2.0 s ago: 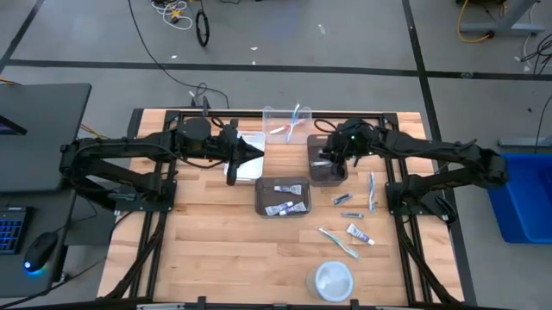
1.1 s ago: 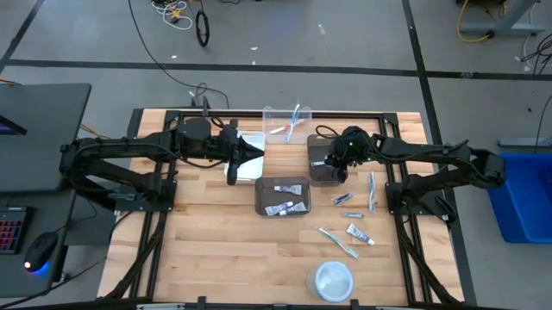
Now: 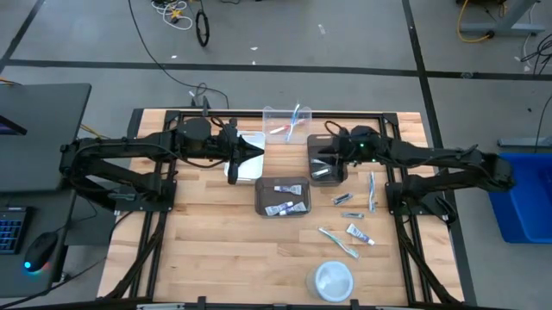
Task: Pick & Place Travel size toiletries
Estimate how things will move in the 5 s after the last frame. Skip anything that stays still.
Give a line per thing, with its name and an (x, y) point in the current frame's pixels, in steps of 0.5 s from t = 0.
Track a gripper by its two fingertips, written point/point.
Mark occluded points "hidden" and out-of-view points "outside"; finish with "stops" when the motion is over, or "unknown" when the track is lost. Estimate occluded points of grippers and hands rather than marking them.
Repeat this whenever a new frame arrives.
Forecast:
robot's left gripper: (264, 151)/(264, 151) (252, 144)/(252, 145) (241, 140)/(241, 141) (241, 141)/(241, 142) (241, 141)/(241, 142) (241, 140)/(241, 141) (240, 134)/(240, 135) stops
robot's right gripper: (317, 159)/(318, 153) (322, 146)/(322, 145) (330, 142)/(330, 141) (328, 153)/(328, 153) (328, 164)/(328, 163) (333, 168)/(333, 168) (339, 177)/(339, 177) (345, 182)/(345, 182) (346, 185)/(346, 185) (346, 185)/(346, 185) (348, 181)/(348, 181)

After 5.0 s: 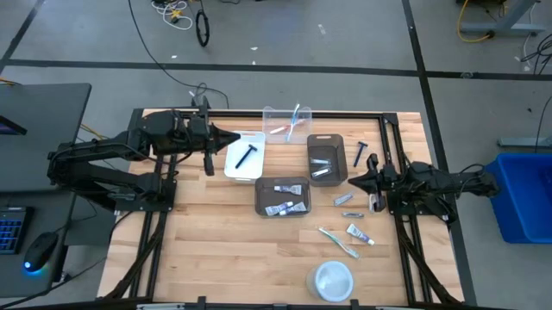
robot's left gripper: (240, 135)/(240, 135) (239, 150)/(239, 150) (217, 164)/(217, 164) (215, 171)/(215, 171) stops
robot's right gripper: (348, 181)/(348, 181) (348, 182)/(348, 182) (348, 176)/(348, 176) (347, 177)/(347, 177) (347, 177)/(347, 177) (349, 173)/(349, 173) (344, 170)/(344, 170) (329, 179)/(329, 179) (326, 190)/(326, 190) (327, 202)/(327, 202) (341, 209)/(341, 208)

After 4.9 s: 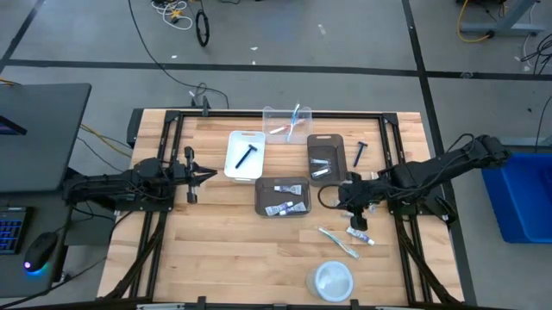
robot's right gripper: (338, 208)/(338, 208) (347, 213)/(347, 207) (352, 217)/(353, 203) (356, 217)/(356, 204) (353, 220)/(353, 205) (352, 218)/(352, 205) (352, 217)/(352, 207) (352, 216)/(352, 211) (352, 214)/(352, 211) (350, 212)/(350, 209) (343, 208)/(343, 205)

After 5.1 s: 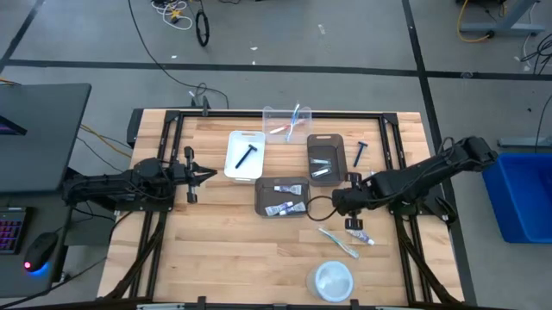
robot's right gripper: (342, 205)/(342, 202) (337, 174)/(338, 171) (333, 153)/(333, 150) (327, 147)/(327, 144) (327, 147)/(327, 144) (325, 145)/(326, 141) (325, 151)/(327, 142) (329, 155)/(332, 143) (340, 178)/(340, 166) (348, 208)/(343, 197) (346, 211)/(341, 199)

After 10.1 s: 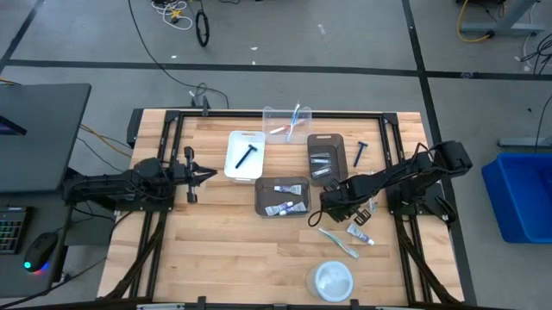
robot's right gripper: (344, 208)/(340, 204) (346, 208)/(342, 204) (345, 208)/(342, 204) (350, 211)/(342, 202) (363, 207)/(355, 197) (357, 204)/(351, 193) (355, 204)/(349, 194) (354, 205)/(349, 196) (353, 203)/(350, 198) stops

